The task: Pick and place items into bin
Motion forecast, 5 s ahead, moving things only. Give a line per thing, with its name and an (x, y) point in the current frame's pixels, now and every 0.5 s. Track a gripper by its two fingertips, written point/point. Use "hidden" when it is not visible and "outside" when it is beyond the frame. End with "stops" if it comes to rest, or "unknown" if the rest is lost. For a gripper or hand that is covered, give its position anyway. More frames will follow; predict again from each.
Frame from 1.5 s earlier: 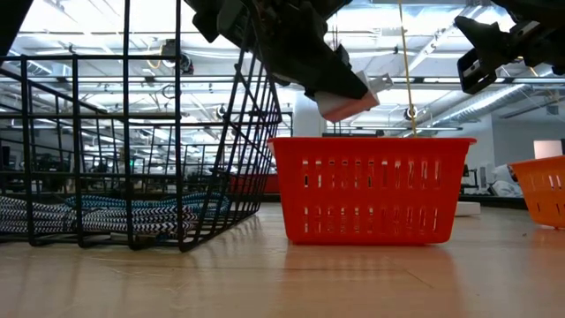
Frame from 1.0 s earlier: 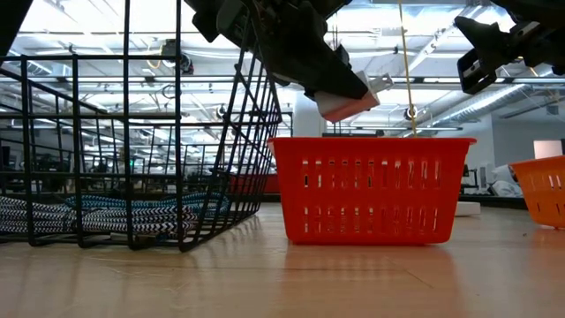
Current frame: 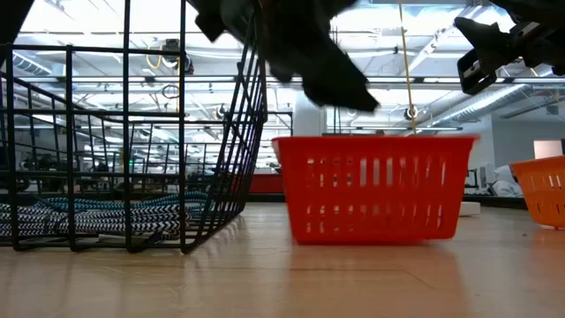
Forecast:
robot's left gripper: (381, 90)/(366, 61) outside outside outside outside outside outside outside outside outside outside

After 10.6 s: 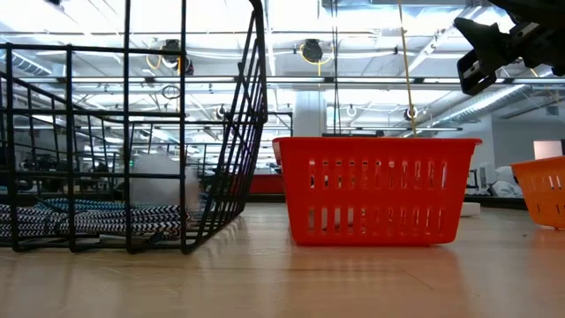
large white power adapter: (163, 184) (185, 200) (178, 209) (178, 209) (181, 207) (182, 207) (182, 201) (176, 170) (174, 120) (218, 52) (265, 12)
robot's left gripper: outside outside (197, 51)/(149, 27) (205, 116)/(123, 82) (224, 177)/(151, 158) (226, 206)/(154, 195) (198, 206)/(155, 202) (201, 197)/(161, 191) (201, 117)/(165, 103) (245, 45)/(221, 26) (282, 3)/outside

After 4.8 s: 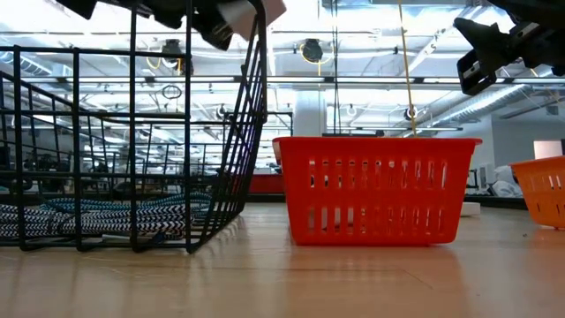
large white power adapter: (251, 12) (299, 19) (341, 30) hidden hidden hidden hidden hidden hidden hidden hidden
robot's left gripper: (271, 4)/outside outside (381, 60)/(371, 42) (384, 77)/(372, 57) outside outside outside outside outside (154, 33)/(152, 30) (154, 67)/(152, 64)
robot's right gripper: (494, 3)/(466, 30) (494, 3)/(466, 29) (494, 3)/(466, 29) (494, 3)/(466, 29) (494, 3)/(466, 29) (494, 3)/(466, 29) (494, 3)/(466, 29) (494, 3)/(466, 29) outside/(466, 23) (449, 13)/(437, 38) (421, 49)/(413, 66)

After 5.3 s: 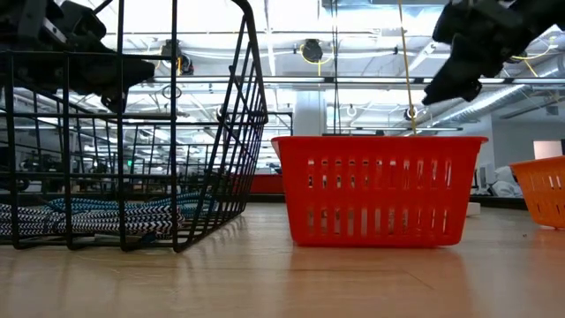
flat white adapter: (461, 208) (461, 208) (461, 208) (462, 207) (455, 207) (464, 206) (473, 204) (472, 208) (471, 210) stops
robot's right gripper: (430, 90)/(428, 101) (430, 152)/(428, 159) (425, 175)/(418, 179) (438, 200)/(429, 203) (434, 205)/(425, 207) (425, 207)/(414, 206) (457, 203)/(446, 208) (431, 180)/(420, 184) (430, 202)/(419, 206) (427, 209)/(426, 210) (424, 205)/(424, 205)

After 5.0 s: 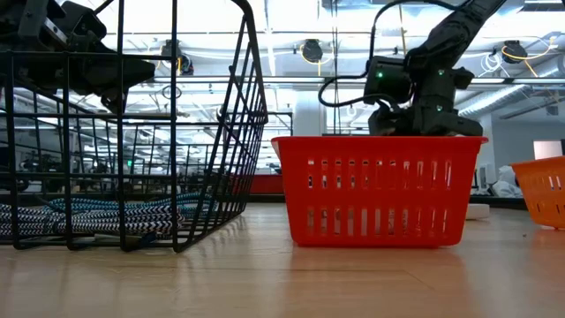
flat white adapter: (467, 211) (463, 212) (463, 212) (463, 212) (463, 213) (460, 213) (448, 214) hidden hidden hidden hidden
robot's right gripper: (424, 205)/(424, 205) (412, 171)/(412, 171) (422, 166)/(418, 177) (437, 177)/(421, 187) (453, 198)/(430, 200) (454, 207)/(431, 205) (433, 188)/(420, 197) (438, 185)/(423, 197) (425, 170)/(409, 189) (419, 185)/(409, 189) (448, 242)/(431, 232)

